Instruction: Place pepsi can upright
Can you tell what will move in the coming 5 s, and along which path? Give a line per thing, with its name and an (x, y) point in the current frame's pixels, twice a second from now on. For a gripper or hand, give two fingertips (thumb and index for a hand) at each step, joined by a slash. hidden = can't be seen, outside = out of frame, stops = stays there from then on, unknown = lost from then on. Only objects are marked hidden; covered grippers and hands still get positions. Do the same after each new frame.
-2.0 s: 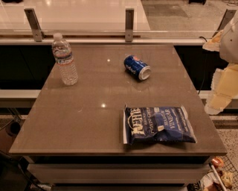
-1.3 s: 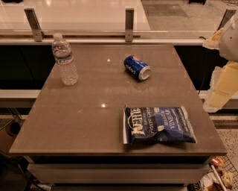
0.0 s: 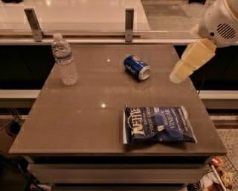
thin black cable: (205, 64) (205, 64) (205, 64) (206, 61) (212, 53) (198, 46) (196, 35) hidden hidden hidden hidden
robot gripper with yellow fingers: (174, 80)/(191, 32) (160, 72)/(185, 31) (147, 65)/(178, 32) (141, 59)/(178, 36) (137, 56)/(178, 39) (127, 55)/(167, 39) (119, 58)/(157, 41) (118, 62)/(154, 46) (119, 65)/(155, 50) (122, 67)/(155, 54) (123, 69)/(151, 58)
human hand: outside outside (196, 98)/(192, 103) (197, 92)/(194, 97) (200, 69)/(198, 75) (187, 53)/(187, 57) (197, 35)/(197, 39) outside outside outside outside

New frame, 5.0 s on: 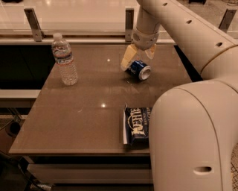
blue pepsi can: (137, 68) (137, 68) (135, 68) (134, 67) (135, 67) (142, 65) (148, 65) (155, 58) (161, 50) (161, 43) (156, 40)
robot gripper with yellow fingers: (123, 69)/(151, 58) (127, 70)/(143, 61) (126, 70)/(141, 62) (126, 70)/(140, 61) (127, 69)/(141, 61) (134, 67)/(148, 60) (141, 67)/(154, 59) (147, 60)/(157, 52) (153, 52)/(161, 43) (154, 47)/(162, 37) (150, 45)/(157, 34)

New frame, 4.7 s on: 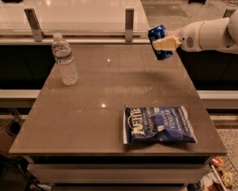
blue pepsi can: (160, 42) (154, 39) (150, 40) (148, 44) (145, 48) (148, 51) (150, 52) (151, 53) (152, 54) stops
robot gripper with yellow fingers: (154, 46)/(161, 36) (148, 44)/(156, 33) (145, 46)/(152, 35) (143, 50)/(150, 38) (141, 54)/(148, 42) (144, 56)/(150, 44) (146, 57)/(153, 46) (148, 58)/(154, 48) (148, 58)/(155, 49) stops

